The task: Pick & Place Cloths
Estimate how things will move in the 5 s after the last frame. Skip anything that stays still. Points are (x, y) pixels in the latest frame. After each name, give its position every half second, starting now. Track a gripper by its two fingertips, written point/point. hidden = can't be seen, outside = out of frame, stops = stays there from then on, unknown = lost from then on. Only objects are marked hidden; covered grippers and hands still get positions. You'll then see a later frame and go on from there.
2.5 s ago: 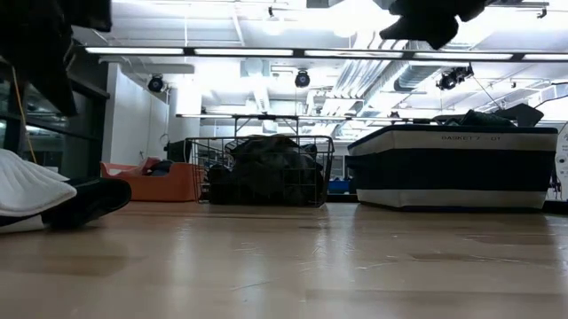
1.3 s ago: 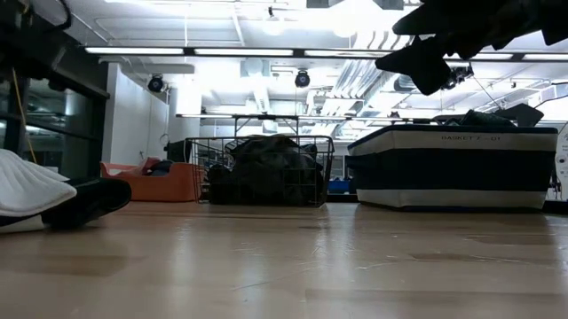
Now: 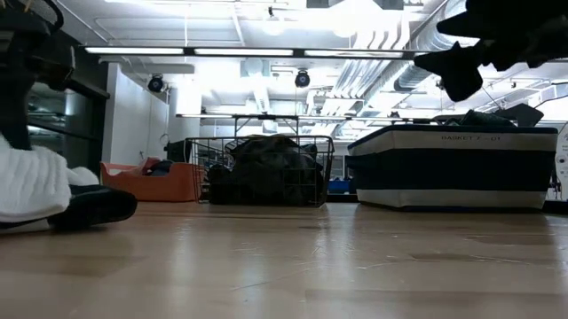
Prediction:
white sock with grey stripes: (34, 183) (101, 144) (169, 106) (190, 89) (178, 99) (154, 137) (151, 151) (144, 163) stops
robot's left gripper: (26, 154)/(27, 154) (131, 41)/(131, 41) (171, 34)/(171, 34) (184, 33)/(184, 33) (182, 53)/(182, 53) (171, 103)/(171, 103) (171, 129)/(171, 129) (163, 164)/(163, 164) (167, 180)/(167, 180) (166, 163)/(178, 164) (163, 139)/(178, 138)
robot's right gripper: (436, 27)/(415, 58) (453, 29)/(429, 61) (459, 37)/(436, 67) (455, 55)/(436, 80) (452, 66)/(435, 90) stops

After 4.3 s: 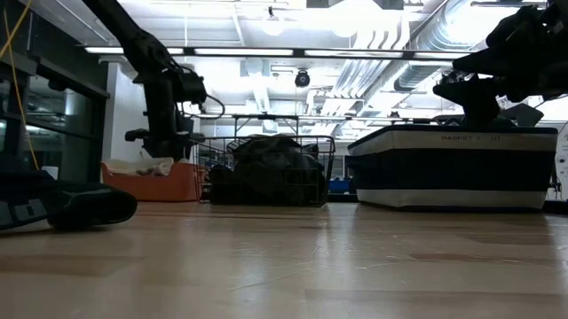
black underwear: (62, 201) (62, 201) (62, 201) (62, 201) (62, 201) (62, 201) (62, 204) (65, 198) (102, 141) (206, 89) (241, 46)
robot's left gripper: (167, 173)/(173, 174) (166, 145)/(181, 145) (154, 130)/(168, 123) (136, 109)/(142, 97) (114, 109)/(113, 100) (70, 173)/(71, 169) (45, 205)/(51, 206) (64, 203)/(64, 203) (147, 67)/(147, 66) outside outside

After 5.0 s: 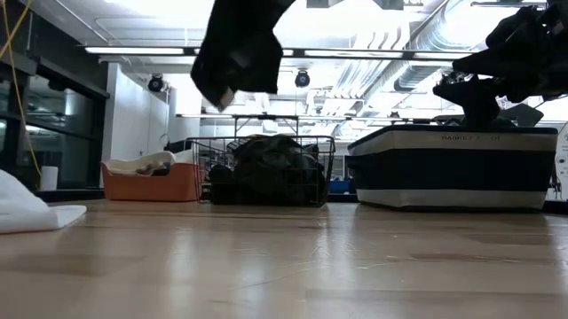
black underwear: (241, 46) (268, 62) (257, 109) (250, 144) (249, 161) stops
robot's left gripper: outside outside (267, 65)/(267, 65) (270, 122)/(271, 122) (266, 158)/(267, 158) (269, 182)/(270, 182) (264, 174)/(276, 171) (260, 147)/(276, 141) (247, 104)/(256, 98) (157, 82)/(157, 82) (25, 129)/(19, 129)

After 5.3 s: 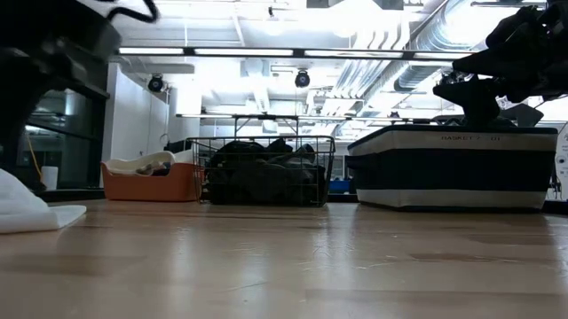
white cloth: (27, 208) (40, 205) (62, 200) (148, 166) (239, 107) (271, 117) (272, 142) (270, 154) (269, 147) stops
robot's left gripper: outside outside outside (146, 191)/(147, 191) (246, 56)/(246, 56) (275, 107)/(276, 107) (257, 160)/(257, 161) (261, 168)/(263, 168) (260, 141)/(273, 139) (278, 99)/(295, 93) (292, 78)/(294, 64)

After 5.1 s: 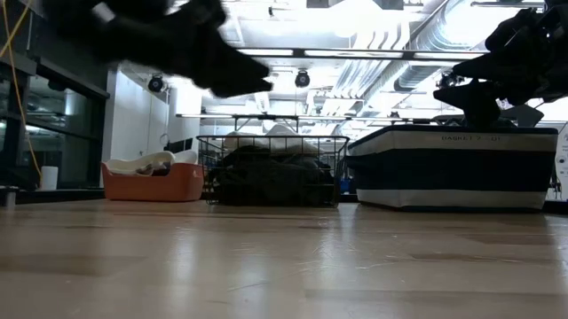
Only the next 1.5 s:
robot's left gripper: (275, 82)/(273, 67) (184, 95)/(161, 79) (156, 108)/(128, 97) (150, 97)/(129, 89)

